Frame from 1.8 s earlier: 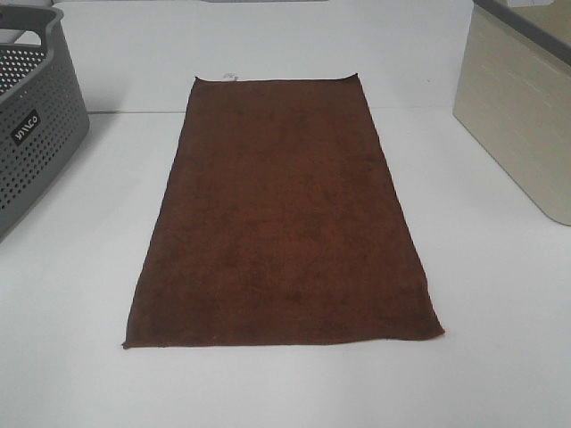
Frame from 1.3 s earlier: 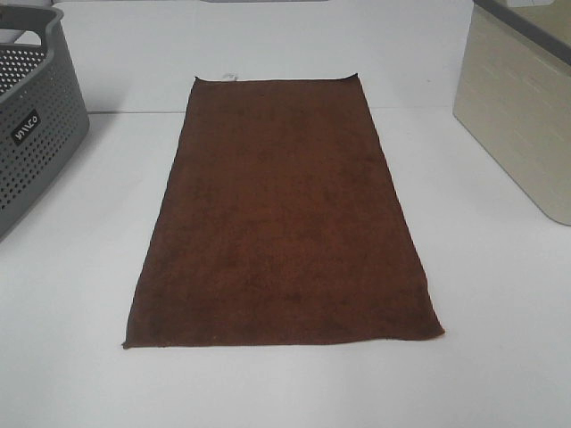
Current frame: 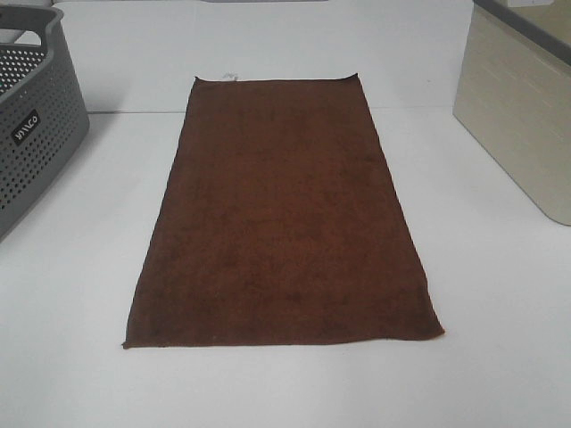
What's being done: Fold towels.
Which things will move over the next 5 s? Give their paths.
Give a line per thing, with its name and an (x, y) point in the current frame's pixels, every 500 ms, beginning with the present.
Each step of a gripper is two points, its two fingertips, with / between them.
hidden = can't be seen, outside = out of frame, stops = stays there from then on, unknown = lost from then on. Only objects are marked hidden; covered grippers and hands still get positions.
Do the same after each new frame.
left gripper: outside outside outside outside outside (74, 268)/(32, 293) (122, 280)/(86, 300) (164, 279)/(132, 298) (175, 283)/(155, 297) (179, 289)/(174, 297) (152, 310)/(147, 317)
right gripper: outside outside outside outside outside (492, 253)/(568, 276) (435, 266)/(496, 291) (413, 279)/(467, 306) (403, 287)/(435, 305) (394, 295)/(400, 302) (409, 320)/(414, 326)

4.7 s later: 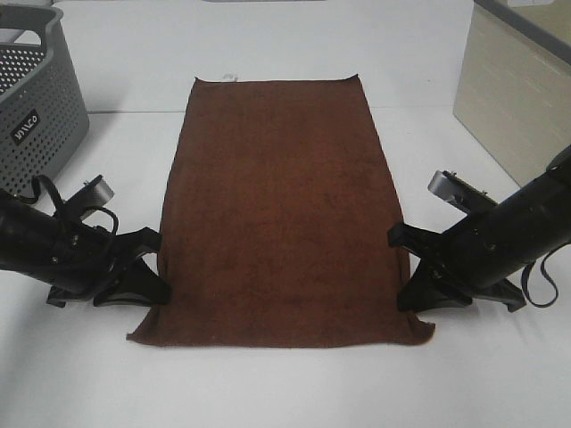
brown towel: (281, 221) (279, 240) (271, 281) (270, 229) (270, 196) (272, 177) (273, 161) (274, 163) (273, 167) stops
left gripper: (170, 292)/(166, 299) (137, 327)/(131, 334) (112, 389)/(106, 399) (140, 273)/(137, 281) (181, 157)/(176, 162) (200, 105)/(196, 111) (199, 91)/(195, 97) (201, 97)/(192, 104) (203, 103)/(173, 117) (202, 115)/(157, 134) (197, 141)/(148, 162)
right gripper: (398, 301)/(402, 308) (418, 338)/(423, 345) (435, 401)/(441, 411) (404, 253)/(409, 259) (368, 155)/(373, 160) (357, 113)/(362, 118) (356, 95)/(362, 100) (357, 108)/(365, 115) (350, 116)/(376, 126) (348, 128)/(385, 141) (355, 151)/(394, 166)

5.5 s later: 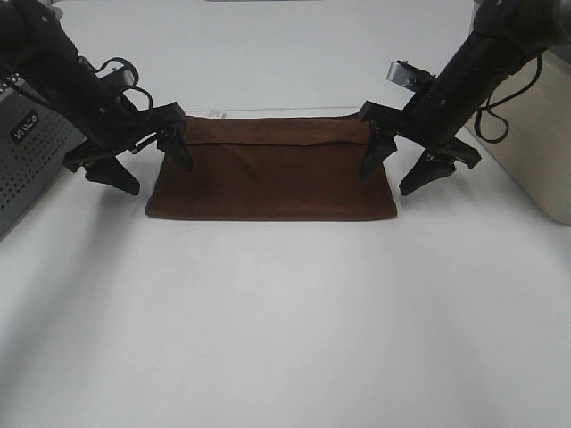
brown towel: (273, 169) (273, 169) (273, 171) (276, 189) (279, 227) (276, 239) (275, 212) (274, 196) (275, 198) stops
left gripper: (191, 168)/(137, 191) (194, 178)/(147, 199) (181, 194)/(159, 202) (169, 224)/(164, 226) (153, 264)/(148, 266) (141, 264)/(136, 268) (155, 205)/(150, 209) (171, 168)/(154, 176) (184, 175)/(145, 191) (187, 183)/(151, 198) (173, 191)/(167, 195)
right gripper: (362, 176)/(402, 192) (354, 186)/(394, 197) (361, 199)/(382, 199) (382, 221)/(387, 220) (403, 267)/(408, 266) (407, 272)/(412, 272) (392, 204)/(397, 205) (375, 166)/(394, 170) (362, 172)/(407, 185) (355, 175)/(415, 193) (355, 175)/(415, 194)

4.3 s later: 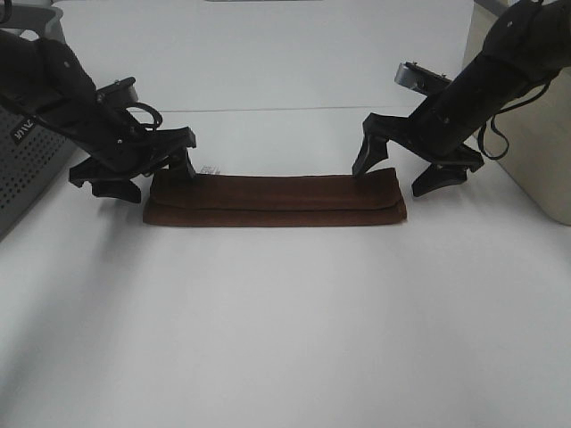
brown towel: (275, 200) (275, 200) (253, 201) (234, 188) (260, 186) (277, 193) (277, 193) (281, 195) stops
left gripper: (192, 178)/(140, 199) (181, 189)/(163, 198) (155, 184)/(148, 187) (169, 116)/(162, 120) (258, 120)/(250, 124) (324, 118)/(286, 140) (250, 47)/(211, 70) (235, 58)/(194, 77) (220, 73)/(177, 87) (182, 68)/(132, 73) outside
right gripper: (355, 175)/(415, 193) (355, 175)/(415, 193) (355, 176)/(415, 196) (355, 180)/(416, 200) (360, 145)/(423, 168) (357, 128)/(420, 152) (276, 110)/(328, 152) (278, 135)/(322, 177) (295, 136)/(339, 173) (350, 111)/(414, 139) (441, 86)/(530, 105)

